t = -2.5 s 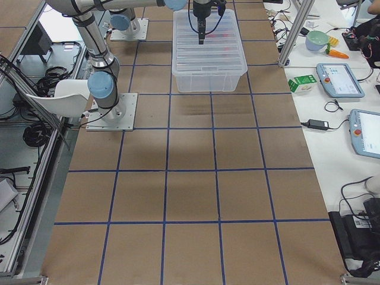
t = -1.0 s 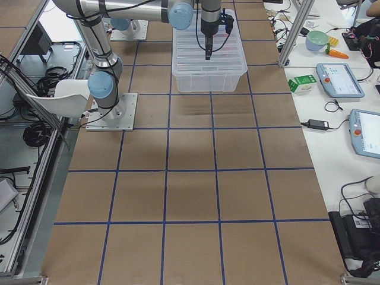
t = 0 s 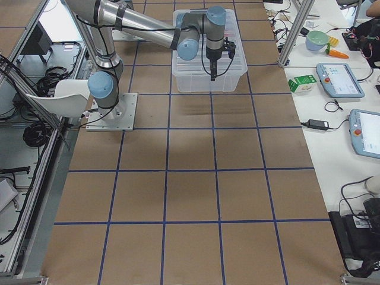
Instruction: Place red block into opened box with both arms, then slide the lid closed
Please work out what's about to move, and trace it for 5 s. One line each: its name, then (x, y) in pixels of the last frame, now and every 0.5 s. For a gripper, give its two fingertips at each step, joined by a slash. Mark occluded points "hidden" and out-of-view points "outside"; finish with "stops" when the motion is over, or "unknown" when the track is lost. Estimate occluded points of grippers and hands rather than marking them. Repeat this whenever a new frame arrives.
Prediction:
clear plastic box lid: (208, 40) (209, 43) (209, 45) (209, 51) (209, 57) (210, 61) (210, 64) (210, 66) stops
robot's left gripper: outside outside outside outside outside (205, 2)/(202, 7) (205, 11)/(204, 16) (205, 15)/(205, 20) (205, 19)/(204, 22) (207, 15)/(207, 17) outside
robot's right gripper: (212, 68)/(213, 80) (215, 72)/(215, 85) (216, 79)/(217, 92) (217, 85)/(217, 98) (217, 92)/(217, 106) (216, 100)/(216, 114) (216, 104)/(215, 119) (219, 97)/(218, 112) (214, 69)/(213, 84) (207, 56)/(207, 71) (206, 37)/(206, 49)

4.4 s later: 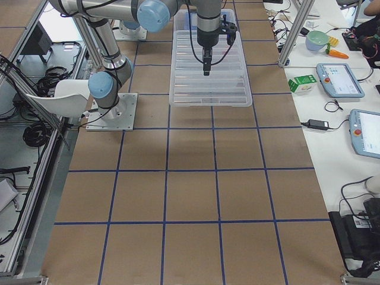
robot's left gripper: (206, 17)/(206, 19) (210, 2)/(209, 4) outside outside (204, 14)/(204, 17) (203, 26)/(203, 29) (204, 32)/(204, 35) (204, 37)/(205, 40) (204, 39)/(204, 42) (204, 39)/(204, 43) (207, 32)/(208, 38)
robot's right gripper: (208, 60)/(207, 75) (207, 41)/(206, 54) (208, 33)/(208, 45) stops

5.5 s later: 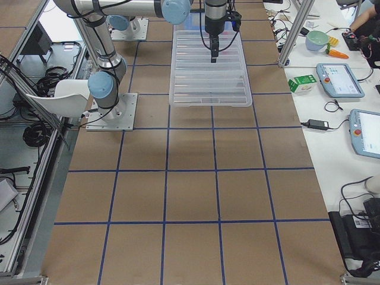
clear plastic box lid: (210, 67) (210, 67) (210, 67) (210, 67) (210, 67) (209, 61) (209, 52) (209, 44) stops
robot's left gripper: (209, 17)/(210, 24) outside outside outside stops
robot's right gripper: (213, 50)/(214, 63) (210, 74)/(213, 89) (204, 94)/(206, 112) (204, 113)/(205, 130) (203, 114)/(204, 131) (207, 104)/(208, 120) (209, 91)/(210, 105) (211, 80)/(213, 93) (211, 77)/(213, 90) (213, 74)/(216, 87) (210, 55)/(212, 68)

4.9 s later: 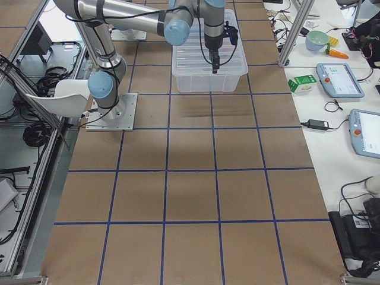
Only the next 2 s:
robot's right gripper: (212, 59)/(215, 72) (201, 45)/(203, 58) (198, 35)/(200, 47) stops

